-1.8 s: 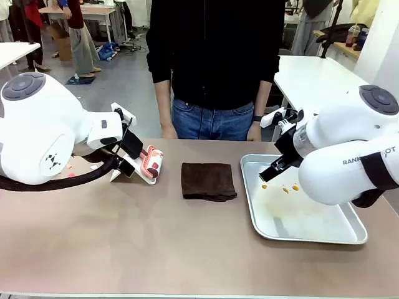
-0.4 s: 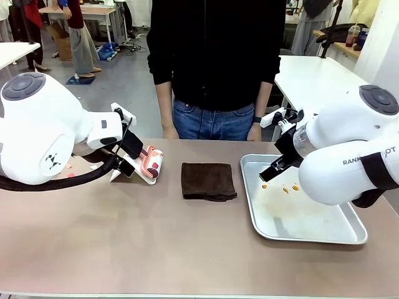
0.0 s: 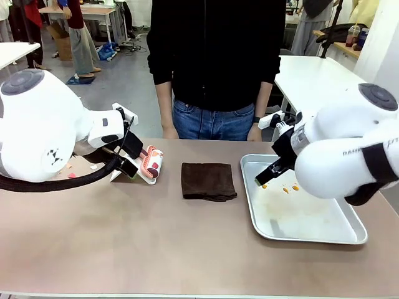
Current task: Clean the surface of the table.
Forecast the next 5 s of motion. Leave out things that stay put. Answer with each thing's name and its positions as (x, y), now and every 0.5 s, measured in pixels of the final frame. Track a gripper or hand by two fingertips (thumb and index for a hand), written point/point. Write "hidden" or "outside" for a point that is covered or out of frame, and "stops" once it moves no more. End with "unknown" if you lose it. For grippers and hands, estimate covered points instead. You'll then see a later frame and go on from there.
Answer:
robot's left gripper: (133, 177)/(111, 164) (128, 158)/(111, 156) (49, 99)/(53, 118) outside/(3, 150) outside outside (1, 99)/(4, 122) (57, 107)/(49, 123) (99, 126)/(84, 138) (105, 121)/(90, 136) (106, 121)/(90, 136)
robot's right gripper: (278, 170)/(257, 182) (274, 178)/(257, 170) (312, 154)/(309, 128) (394, 130)/outside outside outside (390, 133)/(391, 106) (320, 138)/(301, 123) (260, 180)/(233, 172) (252, 187)/(225, 180) (252, 186)/(225, 179)

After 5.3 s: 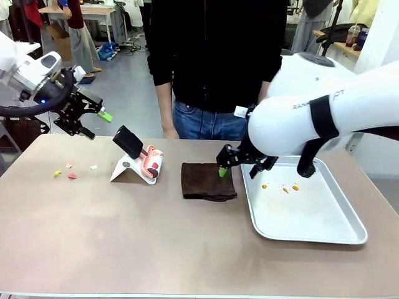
pink lint roller with black handle: (142, 153) (142, 153) (142, 153) (142, 153) (142, 153) (142, 153) (142, 153) (142, 153) (142, 146) (134, 133) (103, 123)
brown cloth: (208, 181) (208, 181) (208, 181) (208, 181) (208, 181) (208, 181) (208, 181) (206, 181) (204, 182) (205, 174) (229, 159)
robot's left gripper: (111, 122)/(96, 138) (125, 128)/(109, 144) (129, 136)/(112, 150) (131, 138)/(113, 152) (135, 137)/(117, 151) (135, 138)/(119, 150) (134, 140)/(125, 147) (132, 143)/(128, 146) (132, 143)/(128, 146) (126, 121)/(123, 126) (94, 107)/(93, 113)
robot's right gripper: (249, 177)/(221, 173) (236, 174)/(208, 173) (232, 177)/(205, 177) (236, 177)/(210, 175) (234, 178)/(208, 176) (231, 180)/(209, 178) (223, 180)/(209, 178) (215, 179)/(211, 178) (214, 179)/(211, 178) (210, 171)/(207, 170) (217, 137)/(216, 134)

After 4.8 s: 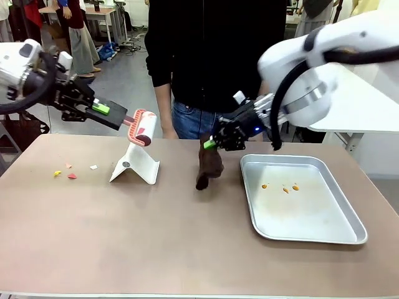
pink lint roller with black handle: (123, 121) (72, 126) (21, 131) (3, 132) (0, 135) stops
brown cloth: (209, 162) (257, 155) (305, 148) (326, 148) (325, 149) (325, 149) (325, 149) (324, 150) (320, 156) (319, 160) (318, 166)
hand on the right: (248, 145)/(252, 151) (248, 145)/(252, 151) (248, 145)/(252, 151) (248, 144)/(252, 151) (247, 144)/(251, 151) (246, 139)/(251, 146) (249, 122)/(258, 134) (255, 124)/(277, 143) stops
robot's left gripper: (110, 113)/(108, 118) (60, 102)/(61, 109) outside outside outside stops
robot's right gripper: (208, 151)/(205, 148) (250, 139)/(251, 136) (305, 133)/(307, 129) (331, 136)/(333, 132) (331, 135)/(333, 131) (331, 135)/(333, 131) (331, 135)/(333, 131) (331, 135)/(333, 131) (323, 149)/(323, 146) (324, 149)/(321, 148) (324, 161)/(320, 161)

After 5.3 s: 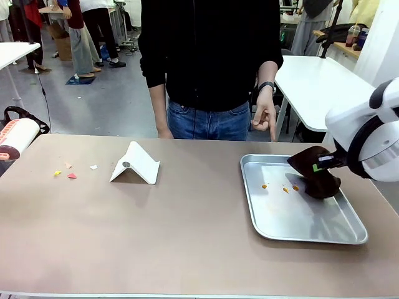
brown cloth: (315, 172) (303, 186) (297, 190) (288, 190) (276, 191) (274, 194) (283, 196) (295, 183) (308, 176) (320, 169) (329, 164)
hand on the left: (173, 143)/(168, 150) (170, 143)/(165, 150) (166, 143)/(161, 150) (163, 144)/(159, 151) (157, 146)/(152, 153) (161, 144)/(156, 151) (171, 143)/(166, 150) (184, 143)/(179, 149) (180, 143)/(175, 150) (177, 143)/(172, 150) (174, 143)/(169, 150)
hand on the right: (252, 123)/(274, 143) (250, 121)/(266, 140) (236, 138)/(241, 142) (244, 143)/(247, 149) (244, 146)/(248, 152) (242, 145)/(247, 151) (249, 145)/(253, 151) (256, 145)/(260, 152) (251, 145)/(255, 152) (246, 145)/(251, 152) (243, 145)/(247, 151)
robot's right gripper: (318, 169)/(315, 169) (299, 189)/(296, 189) (289, 195)/(286, 195) (278, 193)/(275, 193) (265, 195)/(262, 194) (265, 199)/(262, 199) (279, 201)/(277, 202) (301, 181)/(300, 181) (323, 160)/(324, 157) (337, 147)/(337, 142) (333, 149)/(333, 145)

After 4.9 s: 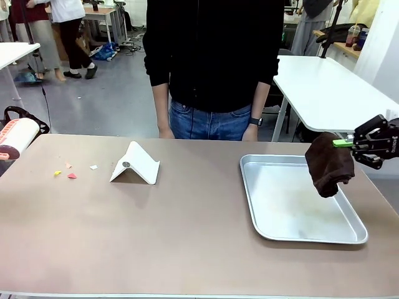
pink lint roller with black handle: (0, 135) (0, 135) (0, 135) (10, 141) (19, 148) (29, 154) (26, 164) (31, 168) (40, 168) (57, 166) (74, 163)
yellow paper scrap: (57, 173) (57, 173) (57, 173) (57, 173) (57, 173) (57, 173) (57, 173) hidden hidden hidden (98, 165)
robot's left gripper: outside outside outside outside outside (9, 148)/(7, 154) (4, 156)/(1, 162) (9, 161)/(6, 167) (20, 163)/(17, 169) (39, 162)/(36, 168) (61, 159)/(58, 165)

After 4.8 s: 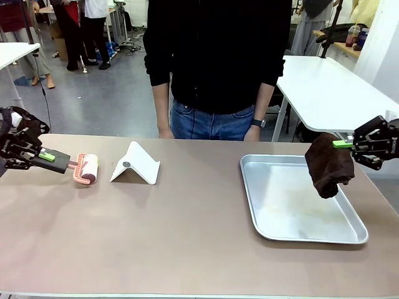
pink lint roller with black handle: (69, 164) (81, 162) (44, 145) (19, 137) (10, 141) (2, 145) (16, 146) (31, 148) (35, 150) (42, 149) (62, 146)
red paper scrap: hidden (102, 169) (65, 151) (37, 142) (21, 147) (6, 151) (29, 151) (51, 153) (56, 154) (58, 154) hidden
robot's left gripper: (54, 161)/(51, 166) (66, 157)/(63, 162) (43, 142)/(41, 147) outside outside outside outside (15, 145)/(13, 150) (16, 146)/(13, 152) (24, 145)/(22, 150) (46, 142)/(43, 147)

